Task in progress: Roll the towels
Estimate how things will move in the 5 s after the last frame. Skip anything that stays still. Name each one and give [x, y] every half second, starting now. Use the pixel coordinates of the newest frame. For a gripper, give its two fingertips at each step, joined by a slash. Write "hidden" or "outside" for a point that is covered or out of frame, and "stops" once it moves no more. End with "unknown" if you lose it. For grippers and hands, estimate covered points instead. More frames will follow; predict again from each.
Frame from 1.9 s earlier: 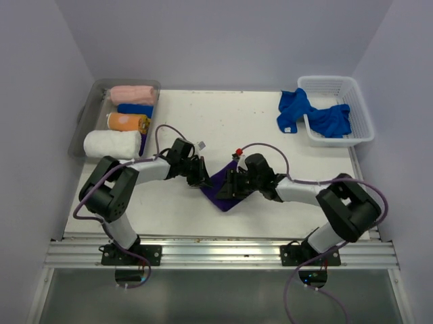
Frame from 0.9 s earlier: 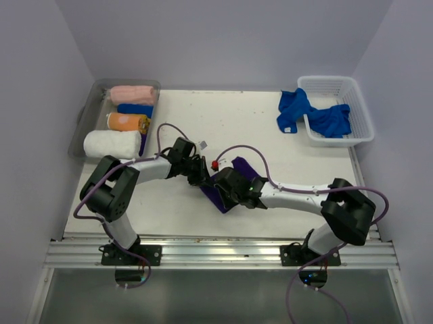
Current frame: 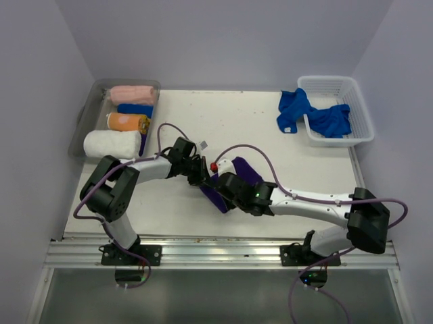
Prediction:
purple towel: [231, 184] [231, 184] [231, 184] [231, 184] [221, 181] stops
robot's left gripper: [214, 186]/[214, 186] [214, 186]/[214, 186] [214, 186]/[214, 186] [214, 187]/[214, 187] [201, 180]/[216, 176] [195, 182]/[211, 178] [184, 175]/[200, 168] [188, 193]/[203, 185] [201, 190]/[207, 186] stops
robot's right gripper: [225, 197]/[227, 196] [212, 209]/[220, 199] [215, 204]/[223, 194] [218, 202]/[223, 197] [213, 197]/[217, 194] [211, 200]/[215, 198] [211, 201]/[214, 199] [210, 200]/[213, 199] [211, 200]/[214, 200] [217, 195]/[229, 191] [208, 205]/[218, 192]

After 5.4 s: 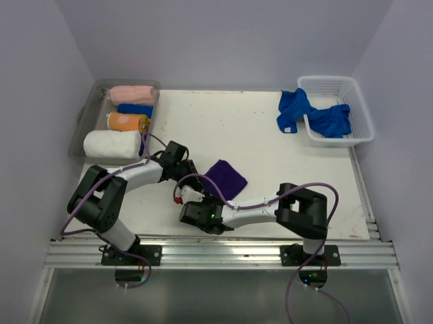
purple towel: [221, 184] [221, 184] [220, 184] [220, 184] [220, 185] [219, 185] [219, 185] [218, 184] [217, 185] [215, 187] [213, 189]
robot's left gripper: [201, 190]/[205, 187] [193, 190]/[209, 181] [194, 187]/[211, 177] [197, 186]/[212, 177] [202, 185]/[207, 182] [202, 185]/[207, 182] [201, 186]/[206, 183] [198, 188]/[208, 182] [193, 185]/[211, 176] [194, 188]/[211, 180] [199, 187]/[206, 184]
robot's right gripper: [213, 205]/[218, 197] [214, 198]/[218, 194] [213, 196]/[216, 194] [211, 198]/[214, 197] [211, 200]/[219, 197] [203, 193]/[216, 183] [203, 203]/[214, 191] [206, 200]/[210, 196] [207, 196]/[211, 194] [206, 196]/[209, 195] [206, 199]/[209, 198]

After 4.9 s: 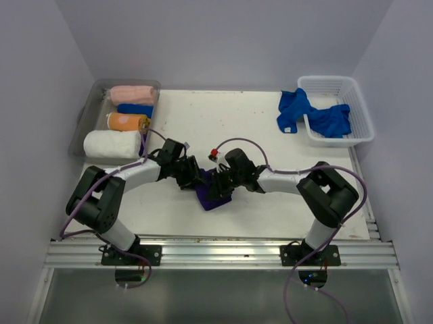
purple towel: [213, 189] [214, 188] [214, 188] [214, 188] [210, 189] [207, 190] [206, 191] hidden hidden [205, 189] [202, 188]
robot's left gripper: [199, 188]/[207, 183] [199, 191]/[204, 187] [198, 191]/[203, 187] [197, 192]/[204, 187] [189, 193]/[206, 181] [189, 192]/[206, 180] [192, 194]/[204, 186] [195, 192]/[202, 188] [194, 192]/[202, 187] [191, 194]/[203, 187] [188, 190]/[206, 180]
robot's right gripper: [206, 199]/[208, 198] [213, 197]/[223, 191] [197, 198]/[207, 187] [206, 201]/[210, 195] [208, 194]/[212, 191] [203, 199]/[207, 195] [203, 198]/[206, 196] [204, 199]/[216, 191] [197, 201]/[208, 187] [200, 204]/[207, 194] [201, 199]/[207, 193]

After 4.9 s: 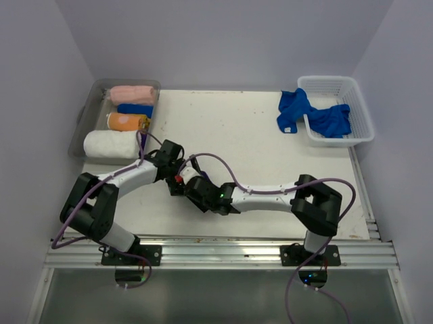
purple towel: [203, 188] [200, 190] [200, 190] [200, 189] hidden [200, 188] [199, 188] [198, 187] [197, 186] [196, 186] [192, 162]
robot's left gripper: [188, 193]/[206, 183] [187, 186]/[204, 176] [189, 192]/[206, 182] [193, 191]/[204, 185] [192, 191]/[203, 185] [189, 193]/[204, 185] [187, 192]/[205, 183] [190, 190]/[204, 183] [190, 191]/[205, 184] [195, 189]/[200, 187] [190, 166]/[195, 163]
robot's right gripper: [201, 200]/[207, 193] [200, 198]/[205, 194] [200, 196]/[204, 194] [206, 196]/[218, 191] [193, 200]/[206, 186] [200, 202]/[205, 196] [202, 196]/[205, 193] [200, 199]/[203, 196] [200, 200]/[203, 198] [200, 204]/[209, 198] [219, 172]/[233, 165]

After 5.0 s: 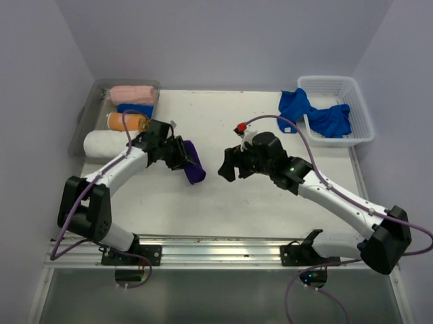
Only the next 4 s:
purple towel: [192, 162] [145, 93] [133, 98] [133, 104] stops
robot's left gripper: [190, 166]/[195, 163] [143, 96]/[147, 91] [134, 101]/[135, 95] [135, 109]/[137, 100] [131, 111]/[135, 97] [122, 107]/[127, 92] [98, 93]/[106, 78] [144, 109]/[164, 102] [179, 153]/[199, 152]
robot's right gripper: [219, 172]/[234, 165] [232, 173]/[249, 167] [227, 177]/[244, 173] [226, 178]/[242, 174] [226, 178]/[243, 174] [226, 177]/[243, 173] [232, 174]/[250, 171] [256, 162]/[279, 160] [264, 161]/[288, 162]

